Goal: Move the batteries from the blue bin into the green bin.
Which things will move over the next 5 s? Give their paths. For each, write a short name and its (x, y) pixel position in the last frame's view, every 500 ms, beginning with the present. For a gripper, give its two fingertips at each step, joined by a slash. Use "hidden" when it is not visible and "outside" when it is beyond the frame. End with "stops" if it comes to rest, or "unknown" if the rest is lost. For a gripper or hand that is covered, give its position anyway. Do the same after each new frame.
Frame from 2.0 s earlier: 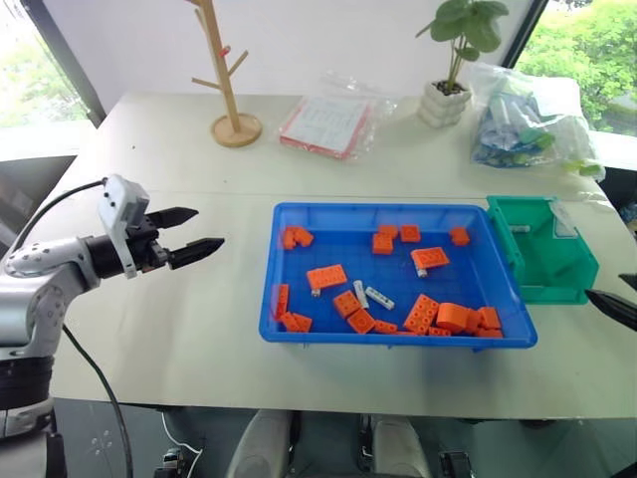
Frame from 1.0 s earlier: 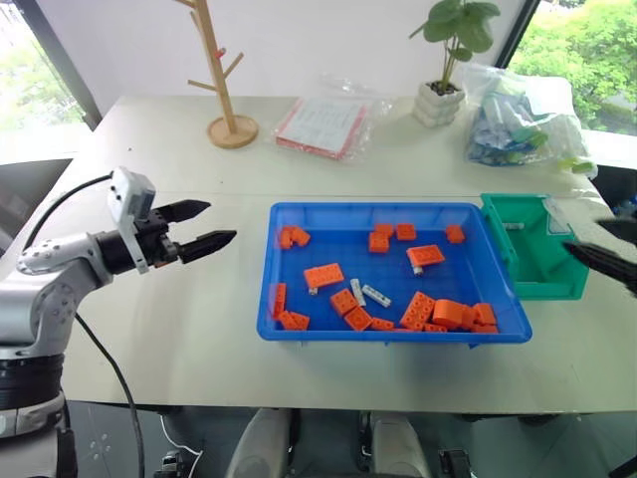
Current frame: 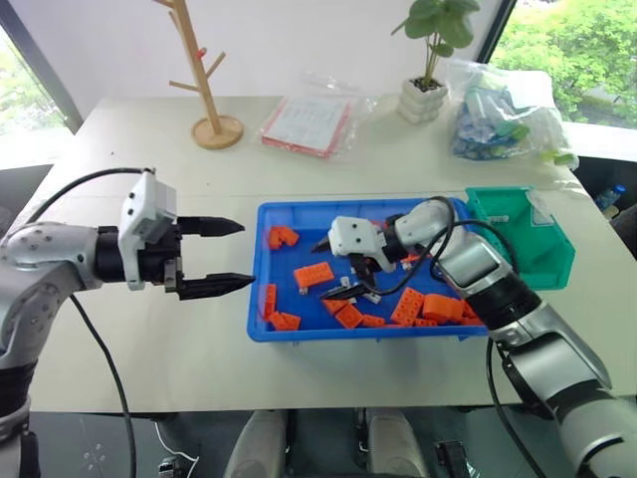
long orange brick: (314, 275) (311, 272) (311, 262) (312, 250) (313, 239) hidden hidden (311, 236) stops
long orange brick: (416, 253) hidden (411, 252) (409, 250) (407, 249) hidden hidden hidden hidden (402, 247) (402, 247)
square orange brick: (335, 301) (335, 297) (341, 286) stops
white battery: (303, 280) (300, 280) (300, 279) (300, 278) (300, 278) (290, 277) (280, 276) (270, 275) (269, 275) (270, 275) (277, 271)
white battery: (348, 290) (349, 288) (361, 286) (360, 285) (358, 284) stops
left gripper: (245, 228)/(256, 278) (247, 228)/(259, 279) (246, 221)/(259, 271) (246, 216)/(260, 265) (247, 211)/(261, 260) (247, 209)/(260, 258) (246, 206)/(260, 254) (246, 202)/(260, 250) (240, 210)/(252, 257) (231, 220)/(242, 268) (237, 216)/(247, 264)
right gripper: (311, 250)/(318, 297) (301, 254)/(305, 292) (304, 253)/(305, 275) (297, 248)/(305, 278) (290, 244)/(306, 280) (284, 250)/(293, 286) (284, 252)/(285, 290) (284, 254)/(278, 294) (276, 256)/(268, 295) (268, 258)/(261, 296) (273, 256)/(269, 286)

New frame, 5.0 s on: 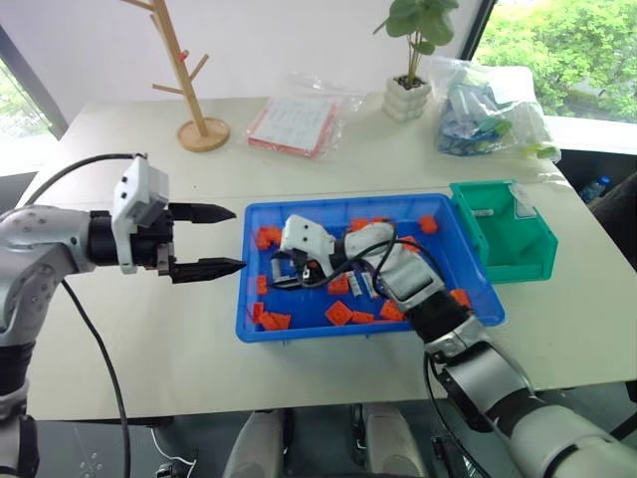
long orange brick: (311, 236) (318, 236) stops
long orange brick: (402, 247) (411, 250) stops
square orange brick: (338, 285) (345, 285) (347, 284) (346, 284) (350, 285) (348, 284) (343, 282) (318, 289) (308, 291) stops
white battery: (277, 271) (428, 200) (510, 215) (511, 245) (513, 251) (512, 251) (512, 251) (517, 253) (510, 250) (502, 238) hidden
white battery: (354, 283) (361, 284) (363, 285) (362, 285) (366, 285) (364, 285) (364, 284) hidden (526, 234) (523, 262) (524, 262)
white battery: (370, 284) (378, 286) (380, 287) (378, 287) (382, 287) (381, 287) (385, 284) (406, 275) stops
left gripper: (237, 216)/(247, 264) (247, 222)/(256, 269) (259, 215)/(269, 263) (262, 217)/(272, 263) (262, 215)/(273, 263) (262, 215)/(273, 262) (261, 212)/(272, 260) (262, 206)/(273, 254) (268, 207)/(279, 255) stops
right gripper: (273, 256)/(269, 286) (425, 188)/(407, 212) (512, 203)/(487, 225) (511, 170)/(471, 197) (404, 243)/(373, 270) (376, 268)/(355, 296) (375, 258)/(359, 278) (411, 207)/(395, 217) (510, 217)/(494, 226) (508, 185)/(476, 208) (434, 252)/(405, 270)

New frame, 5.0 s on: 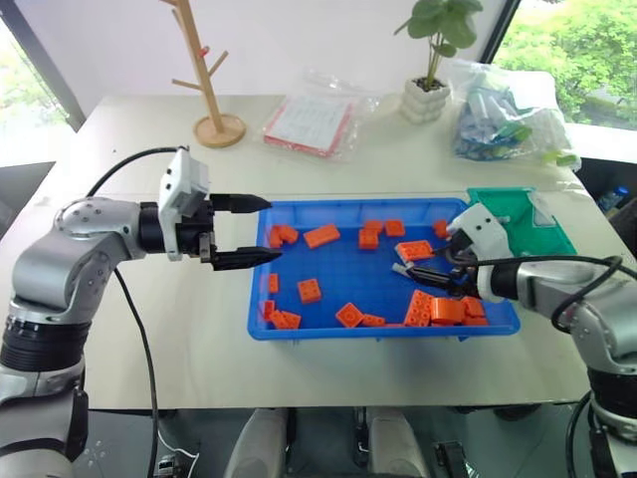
long orange brick: (415, 251) (416, 251) (415, 251) (414, 251) (412, 249) (409, 248) (409, 249) (371, 237) (314, 237) (304, 262) (304, 262)
white battery: hidden (495, 226) (493, 225) (492, 225) (490, 224) hidden hidden hidden hidden (483, 221) (483, 221)
white battery: (406, 272) (407, 273) (427, 250) (522, 219) (512, 259) (506, 256) (503, 256) (502, 255) hidden (502, 254) (502, 254)
left gripper: (273, 205)/(283, 253) (272, 205)/(283, 253) (273, 203)/(283, 251) (273, 199)/(283, 247) (274, 200)/(284, 248) (270, 199)/(282, 249) (267, 198)/(282, 247) (269, 194)/(282, 243) (271, 192)/(284, 241) (272, 193)/(285, 242) (277, 192)/(289, 240)
right gripper: (434, 252)/(405, 270) (414, 269)/(392, 289) (440, 249)/(427, 260) (534, 207)/(516, 220) (502, 190)/(473, 220) (423, 222)/(423, 262) (405, 229)/(410, 266) (375, 230)/(376, 250) (345, 223)/(340, 243) (396, 226)/(380, 241) (400, 250)/(392, 262)

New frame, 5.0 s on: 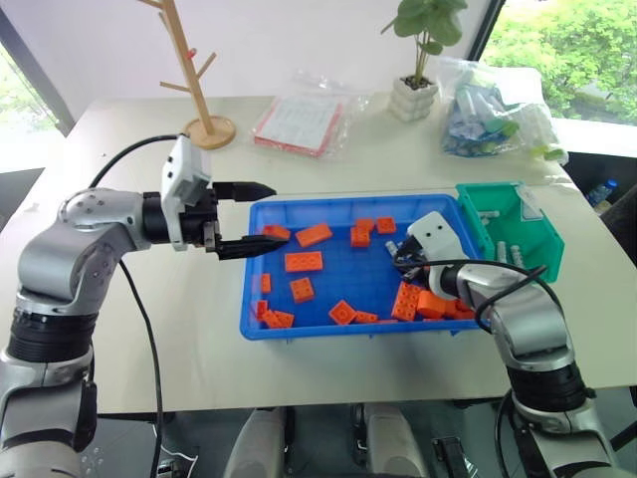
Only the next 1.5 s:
white battery: (483, 221) (490, 224) (496, 226) (491, 224)
white battery: (517, 257) (524, 260) (530, 263) (525, 261)
white battery: (502, 254) (509, 257) (514, 260) (509, 258)
white battery: (395, 253) (511, 183) hidden hidden
right gripper: (400, 250)/(392, 262) (524, 185)/(511, 193) (571, 202)/(532, 215) (582, 273)/(556, 305)

